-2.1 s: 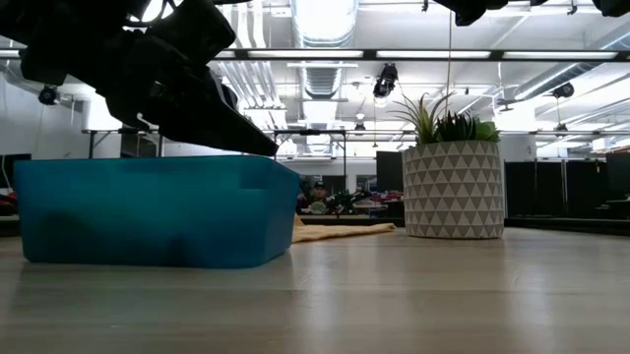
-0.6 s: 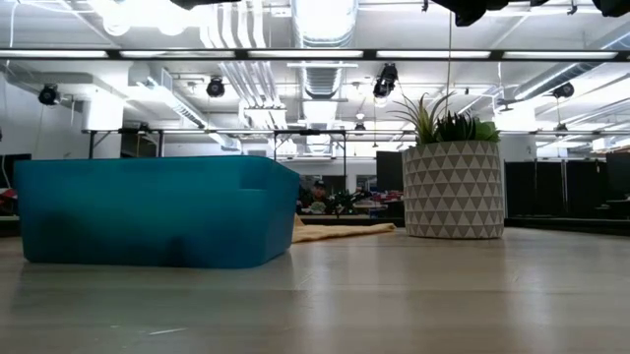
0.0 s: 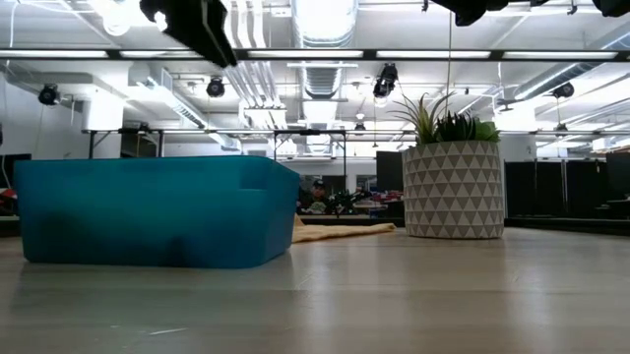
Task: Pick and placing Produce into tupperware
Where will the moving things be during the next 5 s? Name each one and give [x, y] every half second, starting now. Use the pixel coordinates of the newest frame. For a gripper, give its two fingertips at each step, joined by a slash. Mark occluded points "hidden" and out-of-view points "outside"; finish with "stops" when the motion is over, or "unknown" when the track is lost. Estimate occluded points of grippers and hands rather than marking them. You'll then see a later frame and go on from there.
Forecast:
robot's left gripper: [228, 64]/[219, 66] [218, 140]/[197, 144] [209, 185]/[182, 190] [206, 204]/[175, 206] [211, 212]/[183, 216] [209, 215]/[184, 218] [208, 214]/[186, 217] [208, 206]/[188, 210] [215, 186]/[198, 190] [256, 134]/[244, 133] [250, 121]/[236, 117]

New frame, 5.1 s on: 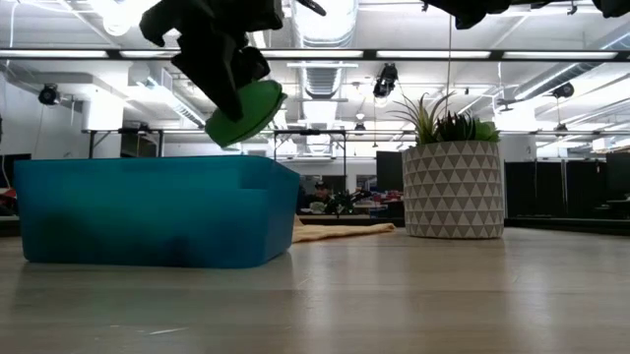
green oblong toy vegetable: [246, 114] [237, 108] [238, 130] [237, 164] [235, 169] [233, 165] [221, 166] [213, 168] hidden hidden hidden
robot's left gripper: [248, 120]/[234, 115] [241, 116]/[226, 109] [244, 129]/[231, 121] [237, 168]/[223, 164] [234, 168]/[220, 164] [236, 161]/[220, 158] [231, 152]/[212, 149] [222, 160]/[204, 159] [225, 166]/[204, 165] [249, 139]/[234, 132] [265, 104]/[274, 105]

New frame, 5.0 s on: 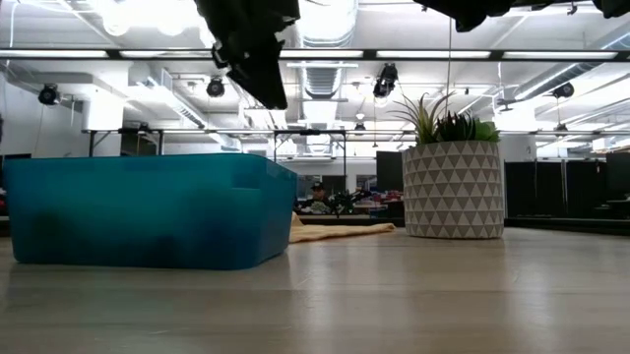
robot's left gripper: [265, 104]/[274, 105] [248, 122]/[269, 115] [252, 126]/[272, 119] [239, 138]/[260, 131] [246, 147]/[266, 139] [226, 161]/[250, 154] [230, 178]/[256, 172] [225, 208]/[252, 205] [222, 215]/[248, 213] [220, 214]/[246, 213] [223, 212]/[242, 212]

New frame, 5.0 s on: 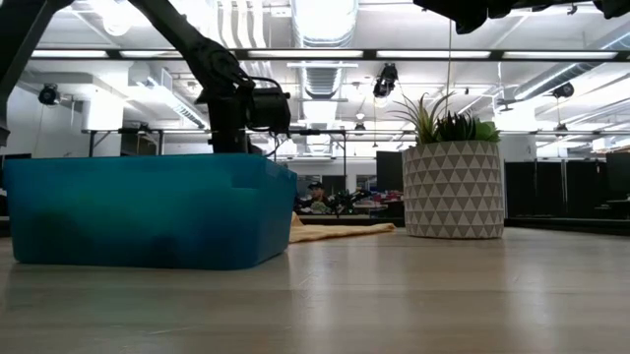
light green toy vegetable: hidden hidden [260, 139] [220, 92] [178, 105] [134, 156] [141, 176] hidden hidden hidden hidden
robot's left gripper: [223, 212]/[242, 212] [230, 202]/[249, 200] [249, 143]/[266, 134] [235, 84]/[251, 61] [164, 123]/[182, 109] [140, 156]/[156, 147] [149, 149]/[164, 135] [290, 67]/[293, 30] outside outside [179, 33]/[177, 28]
robot's right gripper: outside/[400, 7] outside/[400, 7] outside/[400, 8] outside/[400, 8] outside/[400, 8] outside/[400, 9] outside/[400, 9] outside/[400, 6] outside outside outside/[493, 6]

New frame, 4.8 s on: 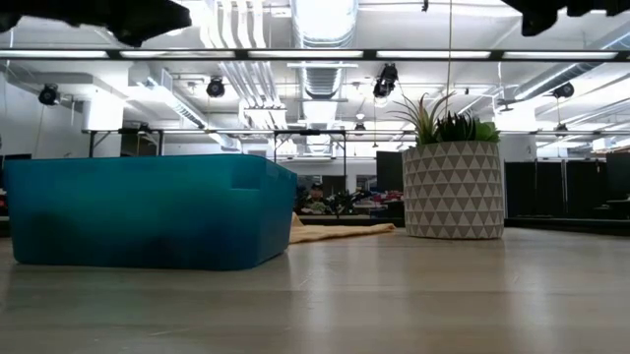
robot's left gripper: [189, 20]/[188, 15] [171, 34]/[171, 33] [166, 58]/[166, 58] [151, 47]/[151, 47] [145, 71]/[145, 71] [155, 97]/[155, 97] [149, 93]/[149, 93] stops
robot's right gripper: outside/[476, 1] [496, 19]/[487, 31] [491, 43]/[491, 44] [494, 54]/[494, 54] [489, 56]/[489, 56] [474, 79]/[474, 79] [483, 83]/[483, 83] stops

